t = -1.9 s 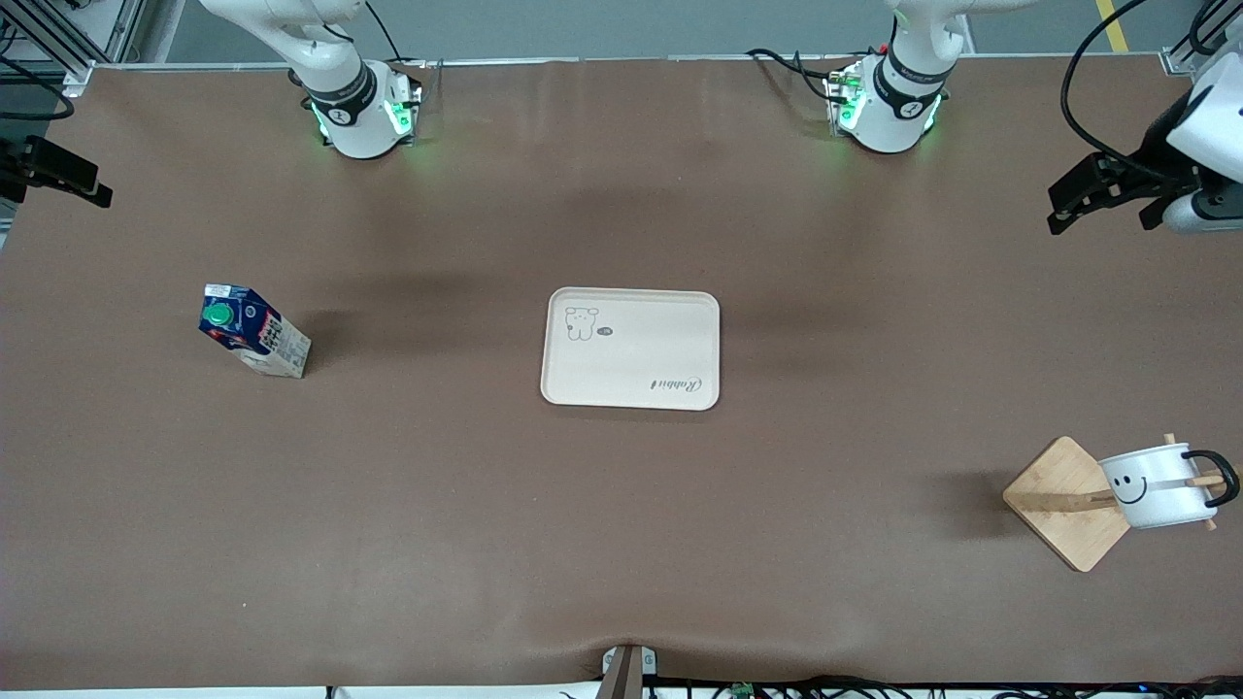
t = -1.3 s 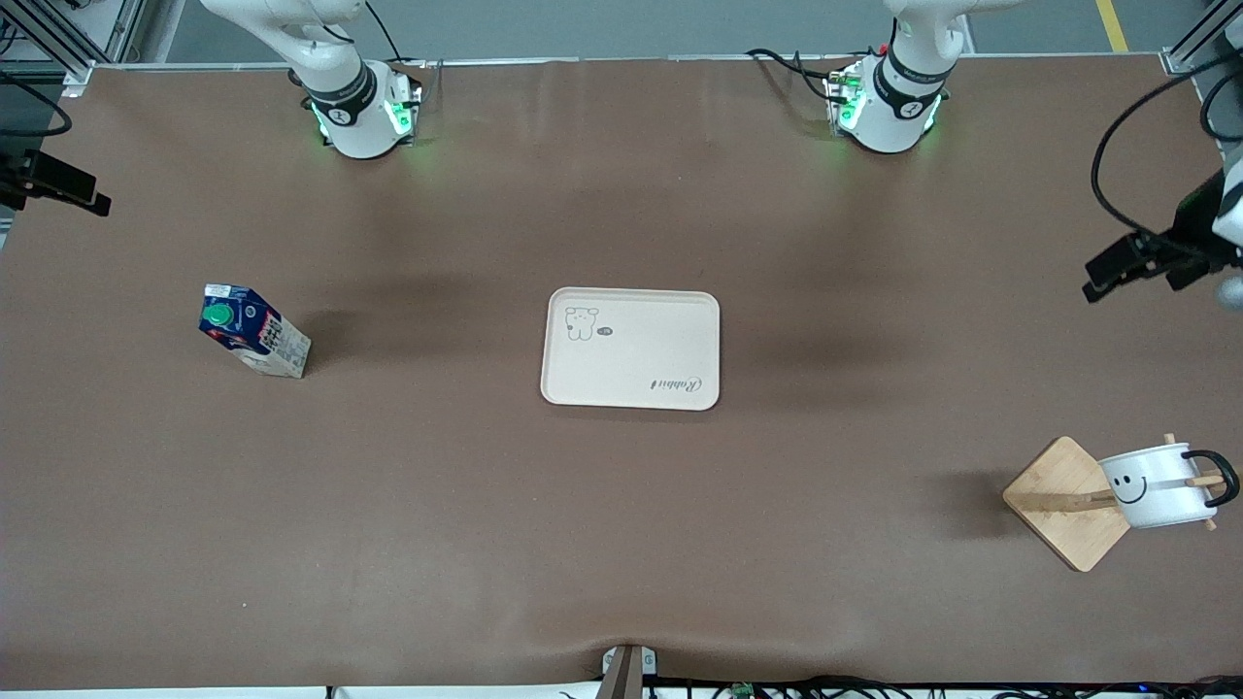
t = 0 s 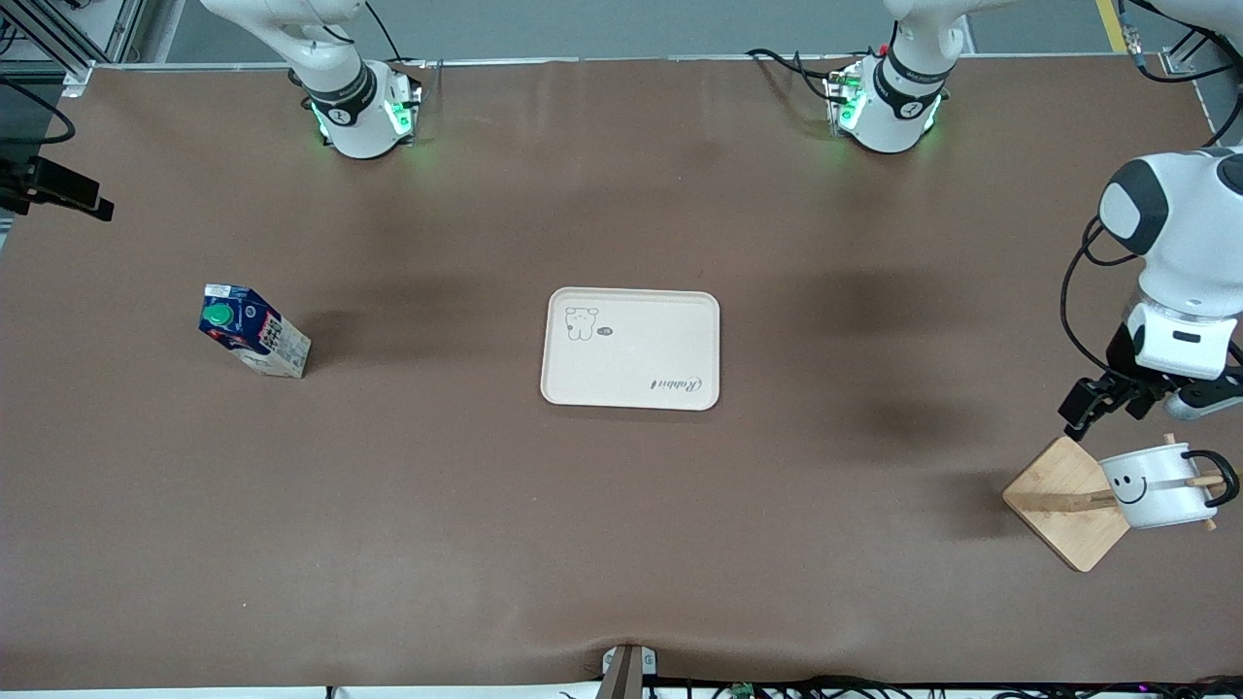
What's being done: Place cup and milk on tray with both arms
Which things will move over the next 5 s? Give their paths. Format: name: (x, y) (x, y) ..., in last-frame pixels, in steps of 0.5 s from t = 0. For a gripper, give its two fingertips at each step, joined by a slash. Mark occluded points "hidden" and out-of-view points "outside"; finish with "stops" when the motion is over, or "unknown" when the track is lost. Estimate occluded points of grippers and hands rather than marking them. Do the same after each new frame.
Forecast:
blue and white milk carton: (254, 332) (254, 332) (254, 332) (254, 332) (254, 332) (254, 332) (254, 332) (253, 332) (250, 333) (233, 340) (190, 330)
white smiley cup: (1163, 485) (1163, 485) (1163, 485) (1167, 493) (1171, 500) (1154, 502) (1134, 503) (1047, 470) (952, 437) (800, 398) (697, 355)
robot's left gripper: (1077, 437)/(1133, 417) (1095, 463)/(1145, 445) (1086, 482)/(1129, 468) (1095, 484)/(1123, 476) (1107, 487)/(1115, 484) (1095, 491)/(1103, 489) (1069, 486)/(1077, 484) (1008, 451)/(1013, 450) (947, 429)/(952, 428) (788, 394)/(793, 393) (673, 345)/(678, 345)
robot's right gripper: (31, 207)/(109, 213) (47, 230)/(123, 236) (95, 270)/(164, 275) (160, 320)/(219, 325) (181, 319)/(237, 323) (196, 314)/(249, 318) (209, 314)/(242, 315) (209, 313)/(242, 315) (205, 314)/(239, 316) (184, 319)/(219, 321) (132, 307)/(171, 310)

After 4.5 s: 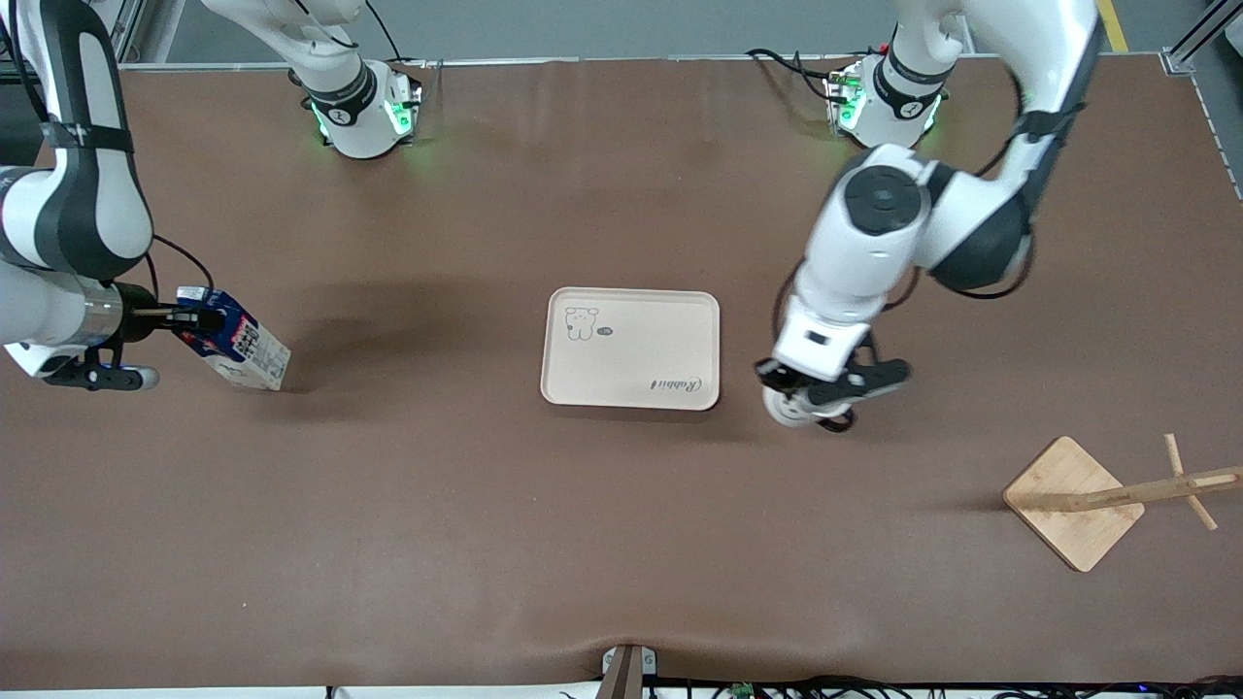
blue and white milk carton: (233, 340) (190, 330) (195, 320) (279, 304) (366, 288) (453, 285) (541, 293) (580, 307) (588, 317) stops
white smiley cup: (800, 398) (697, 355) (696, 318) stops
robot's left gripper: (788, 394)/(793, 393) (673, 345)/(678, 345) (665, 314)/(669, 314) (663, 315)/(667, 314) (648, 320)/(674, 315) (669, 327)/(727, 309) (804, 350)/(874, 331) (964, 336)/(1041, 311) (1058, 280)/(1144, 265) (1073, 231)/(1161, 226) (1059, 220)/(1146, 218)
robot's right gripper: (184, 319)/(219, 321) (132, 307)/(171, 310) (127, 295)/(168, 297) (232, 279)/(272, 284) (321, 258)/(360, 269) (421, 257)/(458, 268) (509, 267)/(546, 273) (555, 291)/(590, 293) (564, 304)/(599, 304) (553, 309)/(609, 309) (551, 310)/(608, 311)

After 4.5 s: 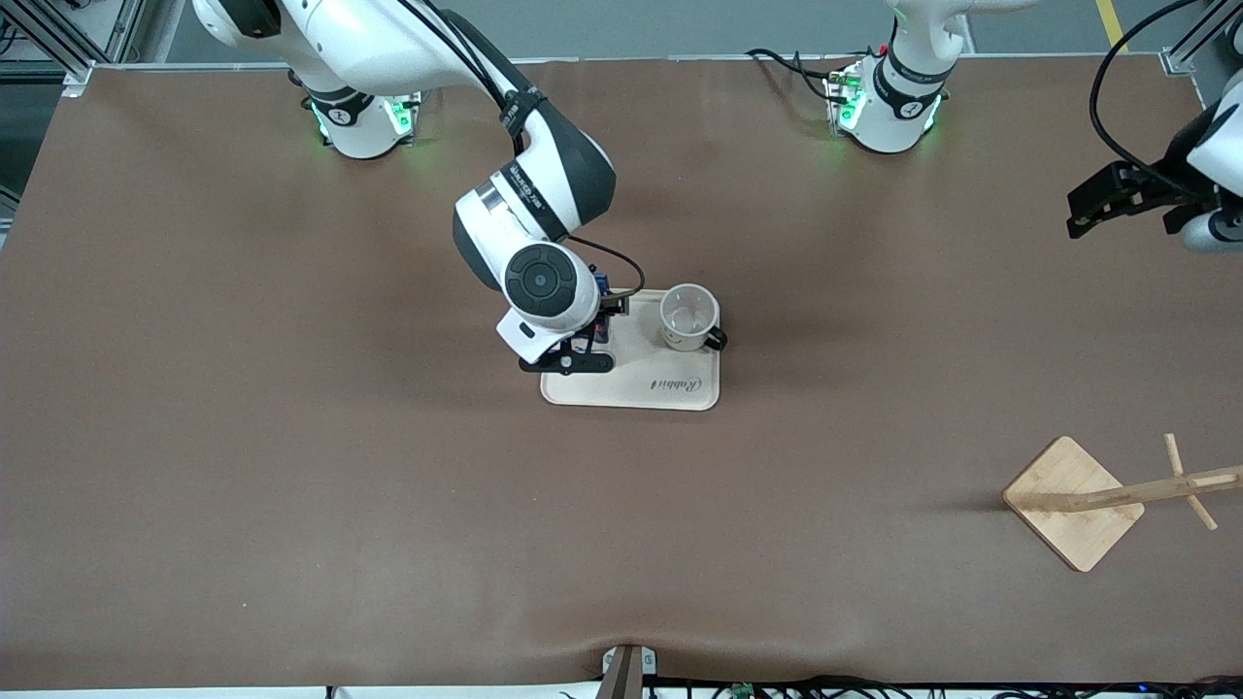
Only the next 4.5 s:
robot's left gripper: (1073, 231)/(1161, 226) (1059, 220)/(1146, 218) (1049, 216)/(1135, 213) (1043, 214)/(1130, 210) (1042, 217)/(1128, 212) (1044, 223)/(1130, 218) stops
robot's right gripper: (553, 309)/(609, 309) (551, 310)/(608, 311) (551, 311)/(608, 312) (547, 316)/(604, 317) (503, 331)/(564, 337) (437, 340)/(500, 351) (214, 308)/(283, 325) (81, 225)/(157, 238) (64, 207)/(143, 219) (22, 201)/(105, 212)

